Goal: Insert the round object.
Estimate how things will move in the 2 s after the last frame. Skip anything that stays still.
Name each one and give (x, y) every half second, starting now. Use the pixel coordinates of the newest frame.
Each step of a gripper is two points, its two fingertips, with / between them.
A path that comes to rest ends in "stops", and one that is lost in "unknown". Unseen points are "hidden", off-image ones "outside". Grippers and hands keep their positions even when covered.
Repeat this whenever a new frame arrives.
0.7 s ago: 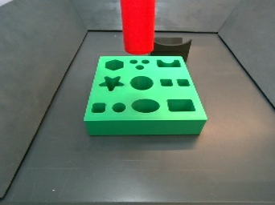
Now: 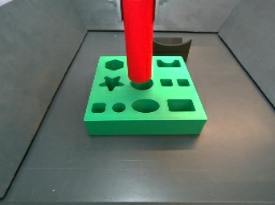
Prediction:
red cylinder: (139, 38) (142, 47) (144, 52) (140, 55) (135, 58)
green shape-sorting board: (144, 95) (144, 95) (144, 95) (141, 93) (136, 91)
robot gripper: (122, 21)/(155, 21) (127, 32)/(158, 32) (129, 37)/(159, 39) (126, 40)/(155, 43) (121, 42)/(150, 46)

